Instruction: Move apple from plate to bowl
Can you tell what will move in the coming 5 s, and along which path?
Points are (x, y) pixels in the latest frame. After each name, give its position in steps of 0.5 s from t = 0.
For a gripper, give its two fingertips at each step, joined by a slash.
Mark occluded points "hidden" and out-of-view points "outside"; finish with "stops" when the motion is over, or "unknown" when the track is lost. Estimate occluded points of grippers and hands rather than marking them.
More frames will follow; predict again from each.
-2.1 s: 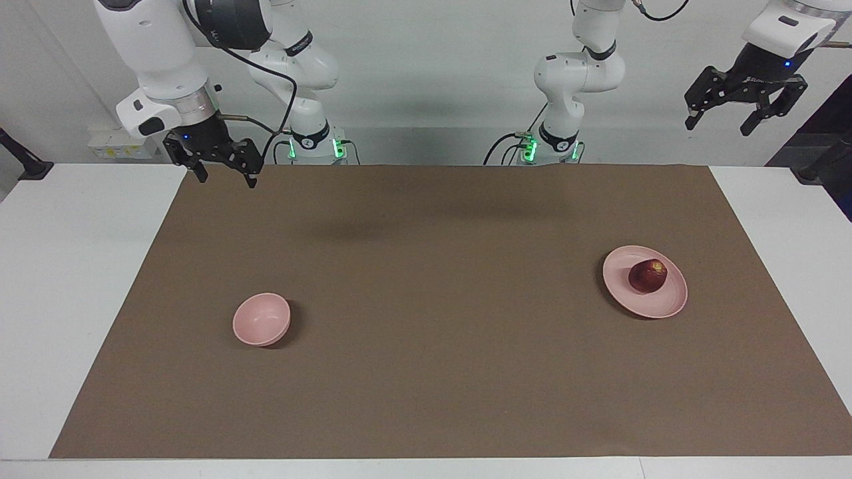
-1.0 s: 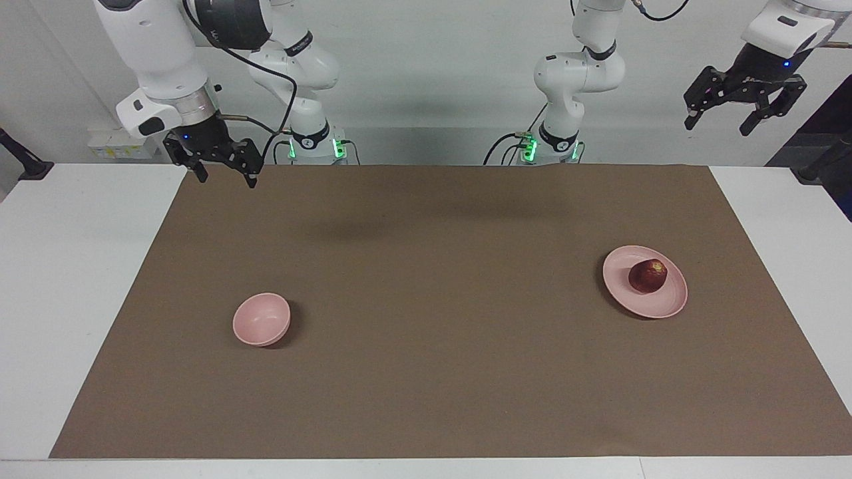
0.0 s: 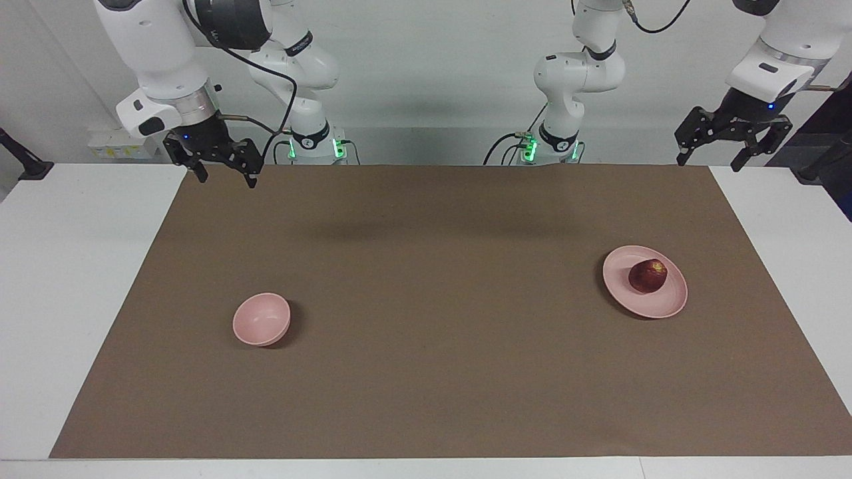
red apple: (647, 275) (647, 275) (647, 275) (647, 275) (647, 276) (650, 277) (651, 272) (615, 260) (544, 246) (486, 231) (453, 225)
left gripper: (202, 181)/(252, 186) (202, 181)/(252, 186) (202, 181)/(252, 186) (202, 181)/(251, 186) (209, 181)/(257, 187) (265, 179)/(303, 189) (334, 184)/(357, 194) (374, 196)/(390, 199) (398, 201)/(415, 201) (414, 210)/(434, 207) (422, 211)/(433, 218)
right gripper: (680, 164)/(735, 170) (666, 201)/(717, 207) (652, 236)/(699, 243) (639, 260)/(682, 265) (634, 271)/(674, 275) (635, 274)/(670, 278) (636, 269)/(671, 273) (603, 254)/(635, 260) (536, 238)/(564, 248) (479, 222)/(507, 234) (446, 214)/(474, 227)

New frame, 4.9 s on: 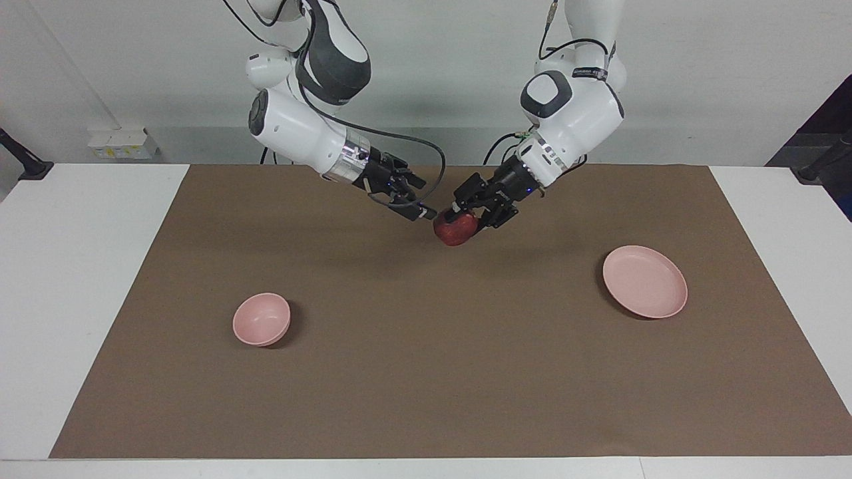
red apple: (455, 228) (444, 214) (435, 208) (434, 206) (433, 205) (408, 210) (369, 219) (314, 233) (247, 254) (240, 289) (252, 311)
left gripper: (422, 212)/(435, 216) (423, 210)/(424, 225) (434, 200)/(427, 225) (438, 198)/(432, 221) (438, 197)/(433, 220) (414, 202)/(409, 225) (377, 210)/(371, 232) (315, 232)/(324, 243) (232, 251)/(262, 258) (223, 285)/(258, 291) (235, 307)/(271, 311)
right gripper: (449, 217)/(477, 229) (438, 202)/(466, 218) (431, 194)/(457, 210) (430, 192)/(455, 208) (428, 187)/(453, 210) (450, 198)/(478, 221) (485, 221)/(517, 236) (538, 228)/(578, 236) (589, 209)/(635, 216) (645, 169)/(698, 173) (666, 162)/(720, 166)

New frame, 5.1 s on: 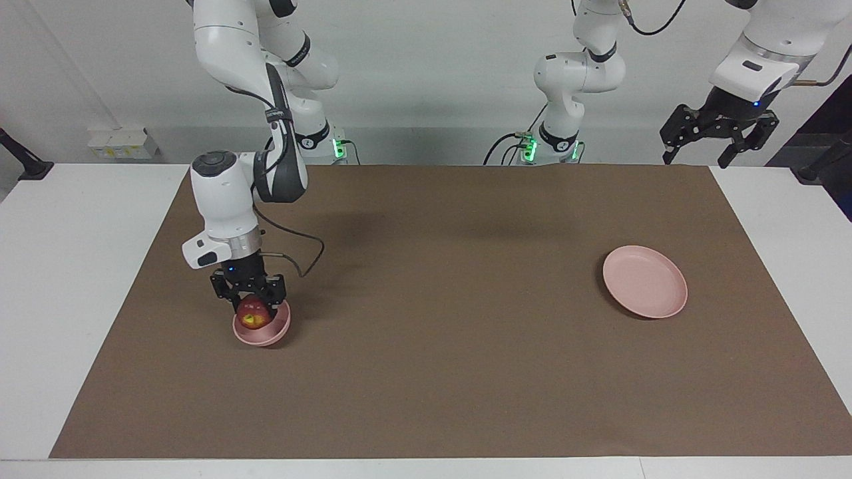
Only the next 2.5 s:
red apple: (254, 313) (265, 333) (265, 317) stops
left gripper: (237, 309)/(273, 313) (222, 301)/(268, 303) (201, 270)/(251, 274) (186, 217)/(238, 223) (185, 179)/(237, 186) (186, 170)/(238, 176)

